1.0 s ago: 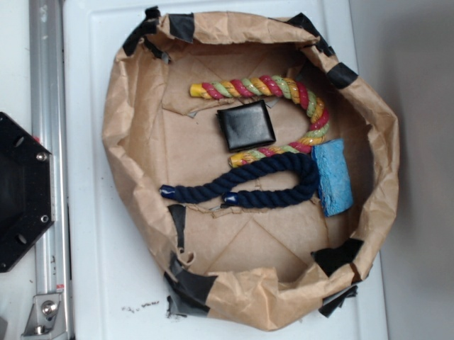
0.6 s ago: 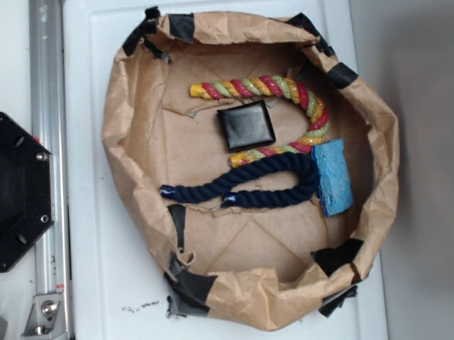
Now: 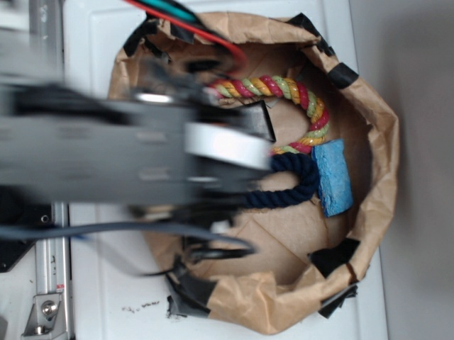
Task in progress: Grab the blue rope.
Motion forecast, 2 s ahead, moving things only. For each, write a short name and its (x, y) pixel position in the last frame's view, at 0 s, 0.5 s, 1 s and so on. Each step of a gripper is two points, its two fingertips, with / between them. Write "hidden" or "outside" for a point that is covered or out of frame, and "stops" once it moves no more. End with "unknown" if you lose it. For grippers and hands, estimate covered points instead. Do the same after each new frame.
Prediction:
light blue sponge: (333, 178) (333, 179) (336, 186) (336, 200) (334, 213)
black robot gripper: (223, 195)/(223, 127) (281, 189)/(288, 131) (287, 198)/(302, 149) (278, 219)/(284, 194) (257, 255)/(261, 231)

